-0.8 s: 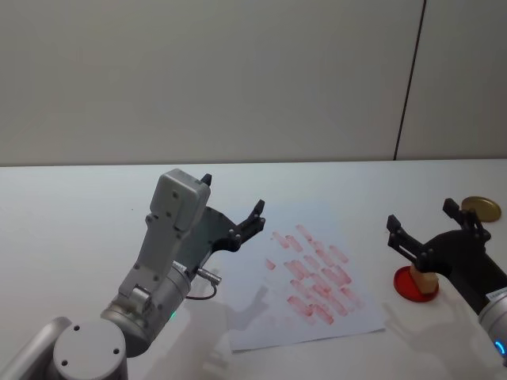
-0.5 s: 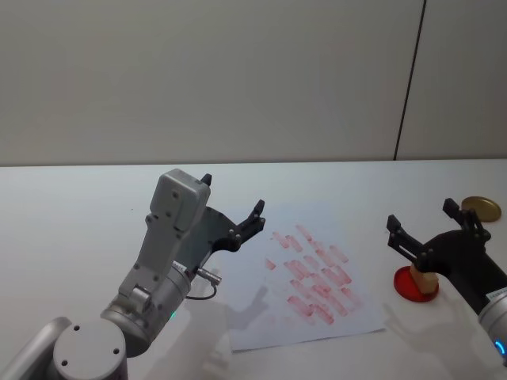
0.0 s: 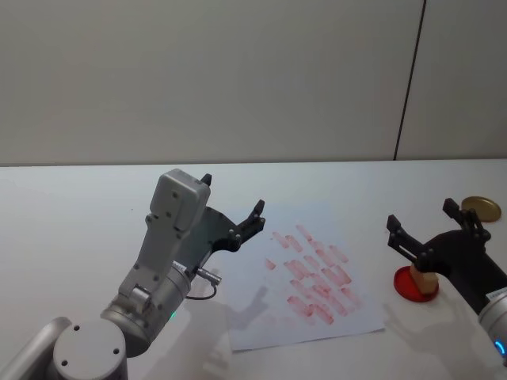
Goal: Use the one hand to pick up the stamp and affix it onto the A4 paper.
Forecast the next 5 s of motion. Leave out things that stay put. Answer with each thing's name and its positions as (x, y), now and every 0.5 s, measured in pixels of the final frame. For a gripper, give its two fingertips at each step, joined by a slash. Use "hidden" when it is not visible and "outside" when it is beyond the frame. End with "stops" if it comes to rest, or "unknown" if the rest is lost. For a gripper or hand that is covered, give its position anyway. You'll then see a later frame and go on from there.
wooden stamp: (424, 277) (424, 277) (424, 277) (424, 277) (424, 277) (425, 277) (427, 277) (428, 279) (427, 273) (418, 242) (398, 211)
robot's right gripper: (388, 221)/(441, 203) (390, 221)/(442, 204) (391, 230)/(444, 218) (390, 243)/(441, 233) (386, 256)/(433, 246) (398, 261)/(426, 256) (415, 264)/(426, 262) (416, 268)/(427, 266) (413, 265)/(424, 263) (405, 221)/(417, 219) (385, 198)/(396, 194)

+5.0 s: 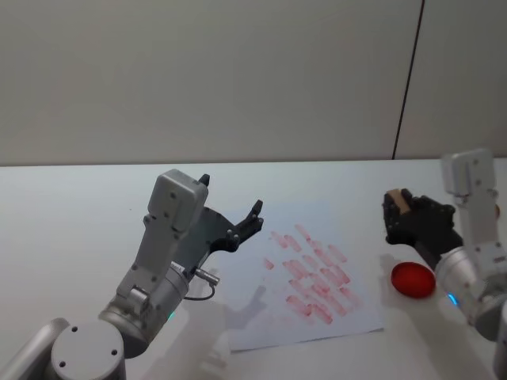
wooden stamp: (398, 211) (365, 212) (326, 211) (322, 216) (318, 222) (314, 226) (314, 223) (316, 199) (329, 157) (373, 177) (408, 226)
robot's right gripper: (385, 198)/(396, 194) (352, 200)/(362, 196) (314, 202)/(324, 198) (306, 212)/(314, 207) (304, 218)/(312, 214) (303, 224)/(311, 219) (303, 221)/(311, 217) (300, 187)/(310, 182) (317, 143)/(327, 138) (364, 168)/(375, 164) (400, 218)/(411, 216)

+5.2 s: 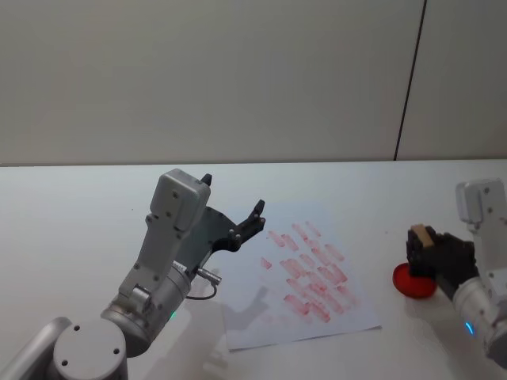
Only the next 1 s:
wooden stamp: (422, 246) (426, 269) (423, 273)
robot's right gripper: (408, 234)/(419, 232) (412, 257)/(423, 254) (396, 251)/(429, 243)

